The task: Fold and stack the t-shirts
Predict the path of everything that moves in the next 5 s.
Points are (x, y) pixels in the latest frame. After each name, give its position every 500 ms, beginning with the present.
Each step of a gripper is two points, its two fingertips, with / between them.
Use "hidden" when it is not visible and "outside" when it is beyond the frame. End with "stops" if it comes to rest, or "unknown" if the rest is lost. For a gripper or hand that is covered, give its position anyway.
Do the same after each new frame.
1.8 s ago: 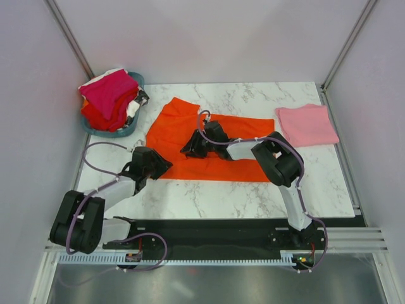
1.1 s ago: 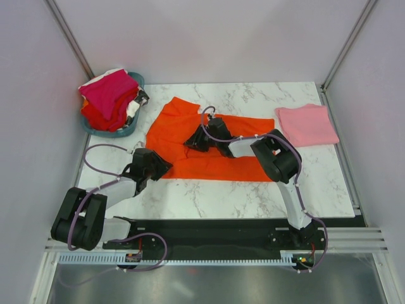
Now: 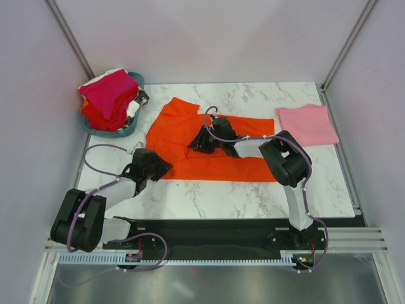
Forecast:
robot's left gripper: (166, 170)/(171, 166) (166, 171)/(171, 167) (166, 171)/(171, 167) (166, 172)/(171, 167) (166, 172)/(171, 167) (166, 172)/(171, 167) (165, 170)/(171, 166) (162, 151)/(168, 147) (161, 150)/(161, 150) (162, 160)/(162, 160) (162, 166)/(162, 166)
robot's right gripper: (189, 147)/(194, 149) (183, 152)/(189, 155) (179, 153)/(183, 156) (177, 150)/(181, 152) (179, 146)/(181, 147) (183, 142)/(184, 143) (186, 139)/(192, 140) (224, 137)/(224, 137) (259, 160)/(259, 160) (257, 170)/(257, 170) (256, 169)/(256, 169)

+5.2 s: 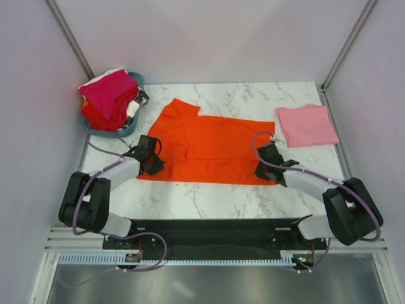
orange t-shirt: (206, 148) (207, 158) stops
robot's left gripper: (162, 168)/(162, 168) (163, 183)/(163, 183) (163, 147)/(173, 139) (161, 115)/(174, 106) (161, 111)/(176, 101) (161, 113)/(176, 105) (162, 114)/(174, 107) (165, 112)/(173, 108) (171, 109)/(171, 109) (172, 109)/(172, 109) (169, 109)/(169, 109)
robot's right gripper: (258, 174)/(258, 174) (267, 179)/(267, 179) (262, 134)/(276, 139) (267, 121)/(279, 126) (263, 124)/(273, 128) (266, 124)/(275, 127) (270, 125)/(271, 125) stops

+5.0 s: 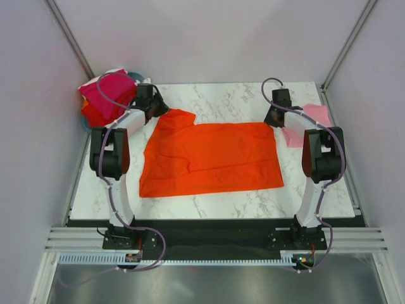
orange t-shirt: (208, 157) (208, 158) (208, 159) (209, 163) (210, 165) (210, 167) stops
robot's left gripper: (169, 109)/(169, 109) (167, 112)/(167, 112) (162, 112)/(162, 112) (157, 124)/(157, 124) (157, 139)/(157, 139) (155, 149)/(155, 149) (155, 166)/(155, 166) stops
robot's right gripper: (269, 123)/(269, 123) (273, 127)/(273, 127) (273, 130)/(273, 130) (275, 135)/(275, 135) (276, 137)/(276, 137) (276, 142)/(276, 142) (274, 156)/(276, 158) (273, 150)/(280, 155) (270, 153)/(280, 159) (271, 146)/(281, 154) (271, 153)/(279, 160)

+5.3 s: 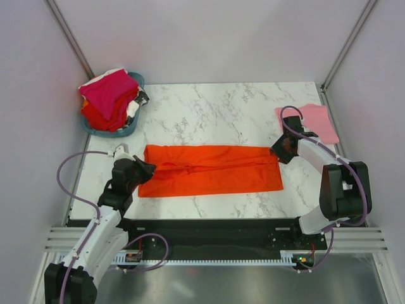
orange t-shirt: (210, 170) (210, 170) (210, 170) (209, 165) (208, 160) (208, 158) (208, 157) (208, 157) (212, 154) stops
robot's left gripper: (154, 166)/(154, 166) (154, 165)/(154, 165) (154, 164)/(154, 164) (154, 132)/(154, 132) (155, 117)/(155, 117) (158, 116)/(158, 116) (160, 110)/(160, 110) (161, 109)/(161, 109) (159, 107)/(159, 107) (161, 106)/(161, 106) (163, 106)/(163, 106)
robot's right gripper: (272, 154)/(278, 160) (276, 157)/(276, 158) (277, 153)/(277, 153) (269, 130)/(269, 130) (269, 118)/(269, 118) (266, 118)/(270, 123) (266, 130)/(267, 130) (265, 136)/(265, 136) (271, 130)/(273, 131) (270, 122)/(276, 126) (267, 116)/(271, 120)

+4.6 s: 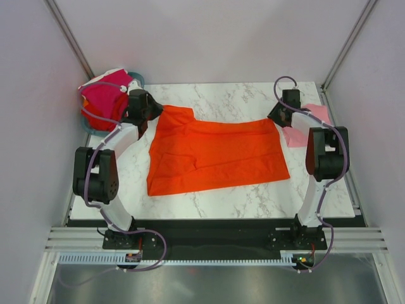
orange t-shirt: (213, 153) (213, 153) (213, 153) (214, 151) (214, 158) (215, 161) (215, 163) stops
robot's left gripper: (162, 106)/(162, 106) (163, 106)/(163, 106) (164, 107)/(164, 107) (163, 109)/(163, 109) (163, 125)/(163, 125) (160, 143)/(160, 143) (158, 156)/(158, 156) (159, 162)/(159, 162) (161, 176)/(166, 174) (159, 173)/(167, 168) (161, 167)/(169, 162)
robot's right gripper: (270, 117)/(276, 121) (267, 116)/(271, 118) (269, 117)/(269, 117) (270, 109)/(270, 109) (274, 126)/(274, 126) (275, 137)/(275, 137) (277, 146)/(277, 146) (276, 146)/(280, 150) (276, 138)/(283, 144) (226, 149)/(232, 150) (193, 170)/(199, 170)

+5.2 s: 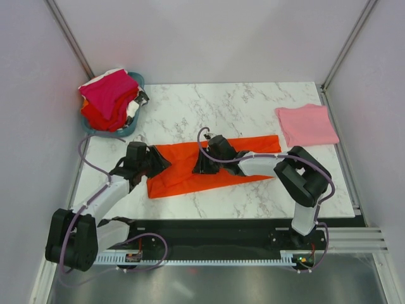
orange t-shirt: (216, 165) (216, 165) (216, 165) (215, 165) (215, 165) (212, 161) (201, 163) (208, 163) stops
robot's left gripper: (162, 169)/(170, 164) (165, 179)/(172, 174) (160, 172)/(167, 167) (162, 165)/(162, 165) (166, 157)/(166, 157) (174, 144)/(174, 144) (197, 118)/(197, 118) (217, 110)/(217, 110) (208, 104)/(212, 102) (186, 136)/(193, 133) (179, 143)/(185, 139)
robot's right gripper: (193, 172)/(198, 172) (196, 174)/(197, 174) (203, 169)/(209, 169) (246, 164)/(246, 164) (261, 170)/(261, 170) (253, 174)/(253, 174) (194, 204)/(194, 204) (209, 168)/(213, 168) (232, 145)/(240, 147) (228, 133)/(234, 136) (226, 128)/(226, 128)

